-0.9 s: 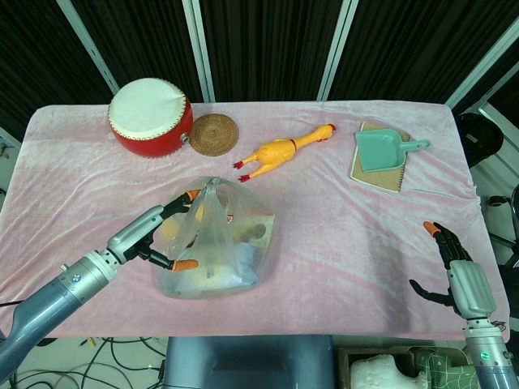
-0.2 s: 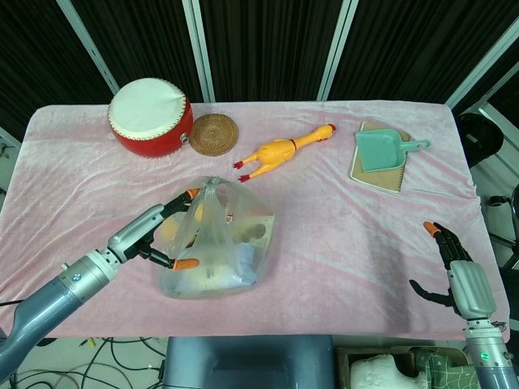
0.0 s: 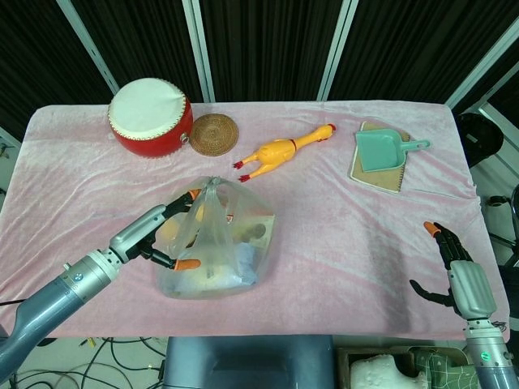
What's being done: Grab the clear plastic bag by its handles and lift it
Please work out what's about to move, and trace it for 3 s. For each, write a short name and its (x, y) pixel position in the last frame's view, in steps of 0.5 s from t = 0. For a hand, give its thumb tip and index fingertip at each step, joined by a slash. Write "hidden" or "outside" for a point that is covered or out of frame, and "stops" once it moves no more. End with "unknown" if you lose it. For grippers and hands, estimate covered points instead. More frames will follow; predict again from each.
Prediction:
clear plastic bag with items: (216, 241) (216, 241) (216, 241) (218, 240) (230, 235) (263, 218) (261, 216)
left robot hand: (200, 263)/(201, 190) (207, 260)/(210, 189) (226, 254)/(238, 196) (253, 248)/(263, 194) (277, 238)/(280, 194) (278, 208)/(258, 194) (277, 201)/(238, 200)

